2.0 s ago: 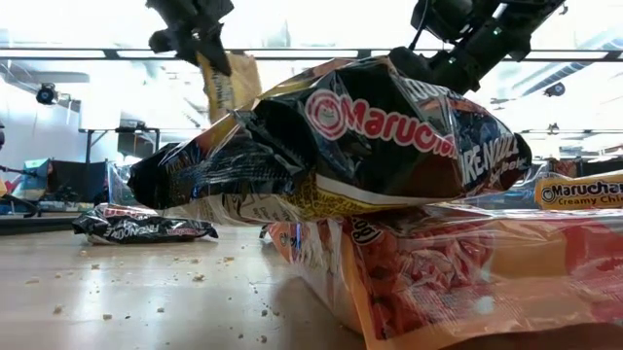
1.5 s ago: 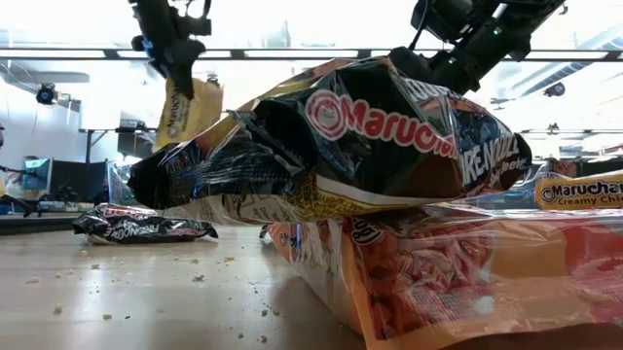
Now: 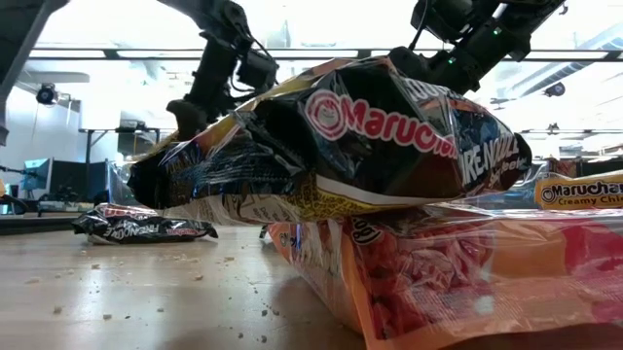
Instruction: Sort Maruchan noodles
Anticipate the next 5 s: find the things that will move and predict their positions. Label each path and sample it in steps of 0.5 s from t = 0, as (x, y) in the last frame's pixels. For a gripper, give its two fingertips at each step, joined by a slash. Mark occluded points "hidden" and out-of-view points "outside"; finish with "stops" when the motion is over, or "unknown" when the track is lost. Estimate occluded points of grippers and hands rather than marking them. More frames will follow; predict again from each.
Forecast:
clear plastic bin: (167, 192) (164, 192) (160, 192) (158, 192) (155, 192) (152, 192) (147, 192) (147, 192) (150, 192) (154, 192) (159, 192)
robot's left gripper: (188, 149)/(184, 151) (193, 165)/(187, 167) (193, 180)/(188, 183) (210, 186)/(204, 190) (201, 181)/(195, 187) (193, 183)/(188, 187) (199, 176)/(194, 178) (203, 182)/(199, 184) (202, 183)/(200, 186) (199, 184)/(194, 186) (204, 187)/(199, 189)

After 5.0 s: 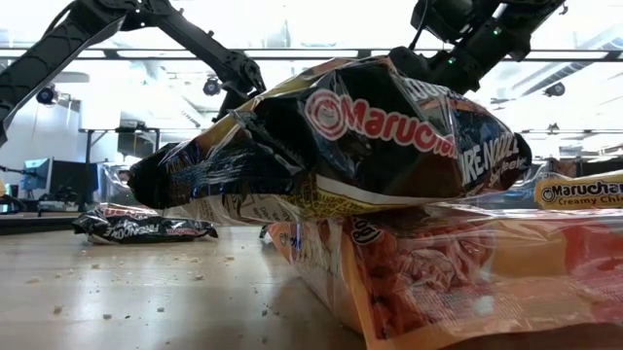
robot's left gripper: (204, 187)/(199, 189) (202, 184)/(196, 185) (220, 174)/(209, 174) (222, 171)/(211, 173) (234, 151)/(231, 153) (212, 161)/(214, 159) (164, 165)/(166, 164) (146, 187)/(149, 187) (158, 199)/(160, 203) (161, 204)/(163, 208) (167, 204)/(170, 207)

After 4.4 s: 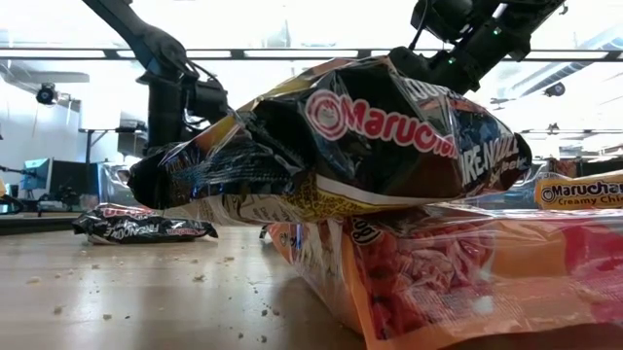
yellow Maruchan ramen packet: hidden hidden hidden hidden hidden hidden hidden hidden (21, 184) (41, 184) (41, 184)
red spicy chicken noodle packet: hidden hidden hidden hidden hidden hidden hidden hidden (10, 235) (21, 243) (21, 243)
robot's left gripper: (161, 202)/(162, 205) (166, 208)/(169, 211) (164, 189)/(169, 192) (177, 149)/(182, 149) (183, 139)/(184, 132) (40, 149)/(43, 132) outside outside outside outside outside

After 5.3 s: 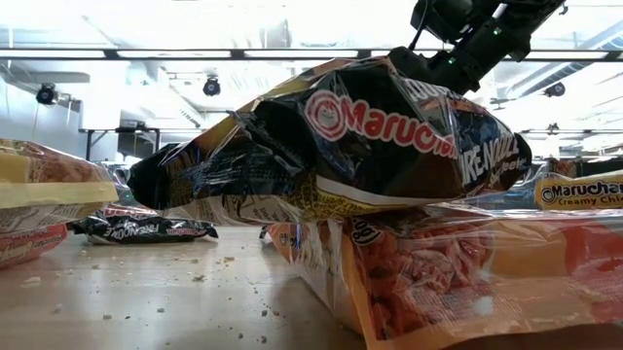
yellow Maruchan ramen packet: (41, 184) (44, 184) (58, 180) (64, 185) (76, 204) (83, 216) (83, 216) (83, 216) (101, 215) (134, 214) (170, 212)
red spicy chicken noodle packet: (21, 243) (23, 243) (41, 242) (43, 245) hidden hidden hidden hidden (29, 251) (40, 247) (54, 241)
robot's left gripper: outside outside outside outside outside outside outside outside outside (45, 192)/(68, 146) (88, 191)/(110, 151)

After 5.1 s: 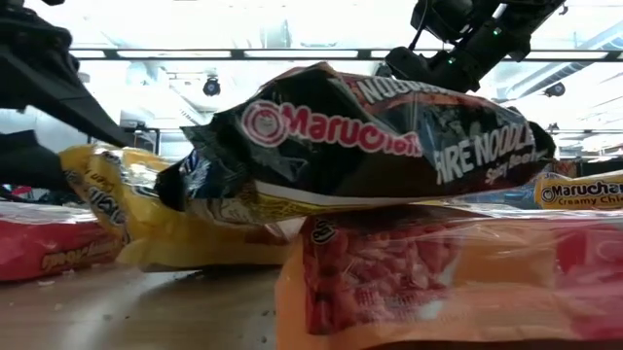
yellow Maruchan ramen packet: (177, 212) (196, 207) (199, 196) (181, 168) (179, 169) (181, 172) (195, 174) (208, 176) (220, 173) (238, 163) (253, 154)
orange ramen packet: (458, 276) (447, 277) (441, 277) stops
robot's left gripper: (102, 187)/(122, 147) (133, 174)/(140, 160) (147, 152)/(149, 148) (160, 86)/(160, 85) (159, 97)/(159, 97) (162, 99)/(162, 99) (173, 109)/(173, 109) (185, 111)/(185, 110) (212, 111)/(212, 111) (233, 95)/(233, 95) (249, 83)/(249, 83)
robot's right gripper: (376, 136)/(389, 149) (376, 136)/(389, 149) (377, 137)/(388, 149) (374, 133)/(385, 146) (360, 115)/(371, 129) (358, 104)/(367, 124) (360, 78)/(358, 109) (318, 80)/(306, 111) (287, 86)/(269, 115) (284, 99)/(266, 127) (289, 124)/(272, 149)

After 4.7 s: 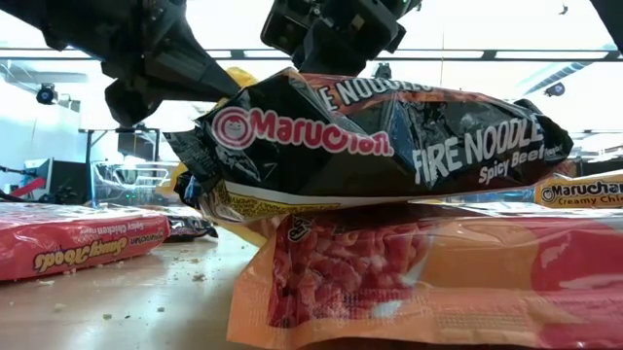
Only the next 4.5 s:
yellow Maruchan ramen packet: (245, 159) (256, 151) (253, 150) (258, 134) (262, 118) (247, 103) (228, 84) (221, 76) (225, 79) (216, 89)
robot's left gripper: (241, 96)/(241, 96) (249, 83)/(249, 83) (248, 84)/(248, 84) (242, 87)/(247, 63) (231, 87)/(239, 61) (229, 91)/(238, 64) (228, 96)/(236, 67) (234, 98)/(239, 84) (240, 93)/(244, 81) (218, 99)/(225, 94)
robot's right gripper: (288, 105)/(270, 132) (290, 144)/(274, 165) (286, 142)/(278, 154) (293, 141)/(286, 153) (293, 119)/(286, 131) (292, 112)/(285, 125) (263, 86)/(256, 99) (260, 68)/(250, 91) outside/(307, 32) outside/(327, 29)

